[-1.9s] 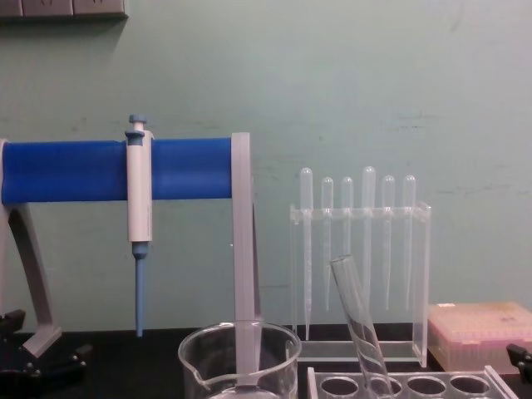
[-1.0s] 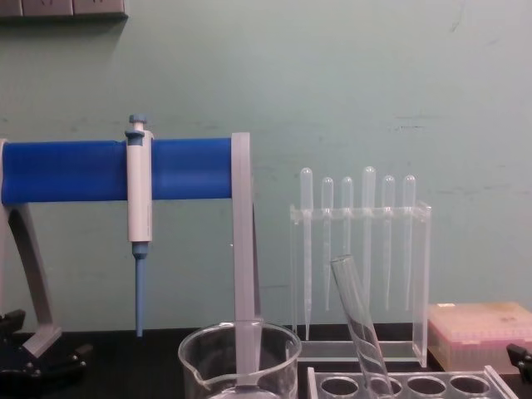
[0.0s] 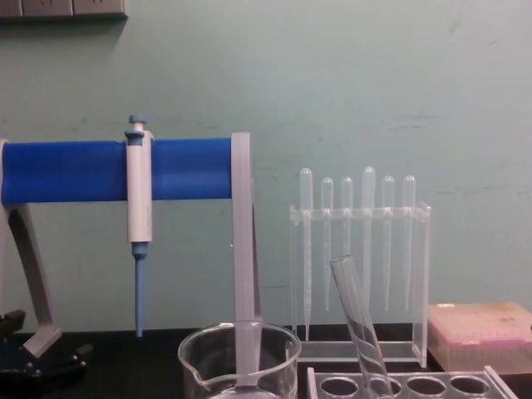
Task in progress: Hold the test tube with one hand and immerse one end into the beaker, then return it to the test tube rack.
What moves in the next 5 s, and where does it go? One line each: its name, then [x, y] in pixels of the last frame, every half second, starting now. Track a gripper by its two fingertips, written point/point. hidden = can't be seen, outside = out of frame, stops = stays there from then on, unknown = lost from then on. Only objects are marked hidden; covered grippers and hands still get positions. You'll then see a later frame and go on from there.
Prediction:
glass test tube: [367, 344] [367, 344] [367, 344] [367, 344] [371, 338] [384, 311] [397, 269] [397, 262] [396, 255] stops
robot's right gripper: outside [470, 336]/[513, 287] [352, 339]/[396, 294] [326, 346]/[366, 303] [332, 328]/[353, 307] [345, 293]/[357, 283] [364, 208]/[377, 202] stops

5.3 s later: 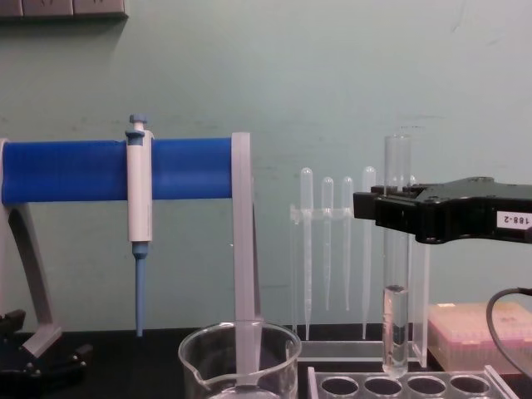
glass test tube: [396, 256] [396, 256] [396, 256] [396, 256] [396, 256] [396, 256] [377, 241] [330, 205] [267, 208] [243, 292] [244, 330]
robot's right gripper: [362, 207]/[376, 201] [362, 207]/[376, 201] [362, 207]/[376, 201] [363, 207]/[376, 201] [363, 207]/[376, 201] [363, 207]/[376, 201] [362, 207]/[376, 201] [338, 181]/[352, 175] [229, 150]/[245, 145] [205, 251]/[220, 244] [213, 297]/[228, 288]

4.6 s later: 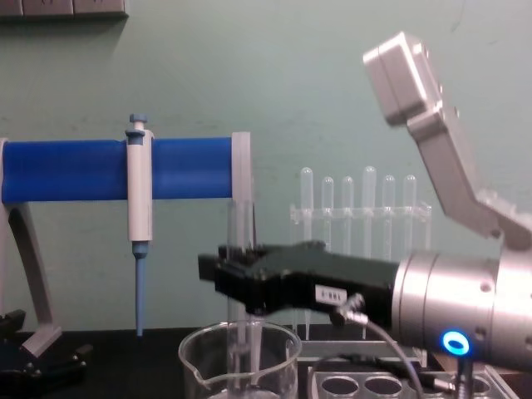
glass test tube: [241, 310] [245, 335] stops
robot's right gripper: [207, 268]/[223, 260] [213, 297]/[228, 289] stops

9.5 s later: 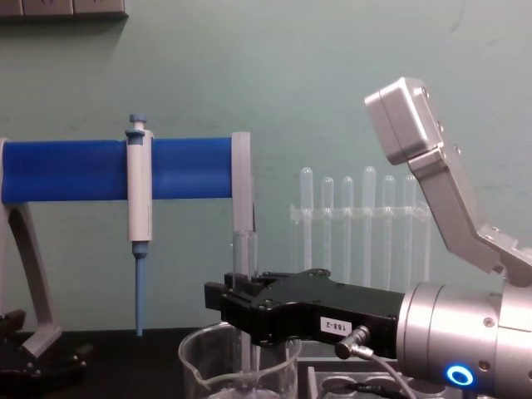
glass test tube: [245, 332] [245, 332] [245, 332] [245, 332] [245, 332] [244, 322] [238, 260] [267, 168] [344, 182] [384, 262] [383, 303]
robot's right gripper: [213, 295]/[228, 287] [213, 295]/[228, 287] [213, 295]/[228, 287] [213, 295]/[228, 287] [213, 295]/[228, 287] [213, 295]/[228, 287] [202, 209]/[218, 202] [224, 89]/[241, 85] [330, 138]/[345, 133] [348, 220]/[362, 213] [347, 259]/[361, 251]

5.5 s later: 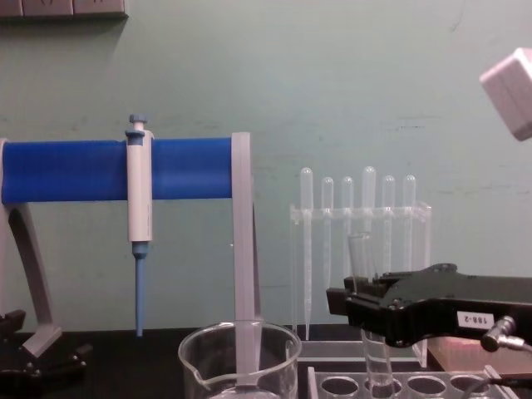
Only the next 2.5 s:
glass test tube: [373, 332] [367, 344] stops
robot's right gripper: [337, 302]/[350, 292] [333, 322]/[360, 301] [458, 360]/[511, 322] outside [529, 379]/outside [530, 376]/outside

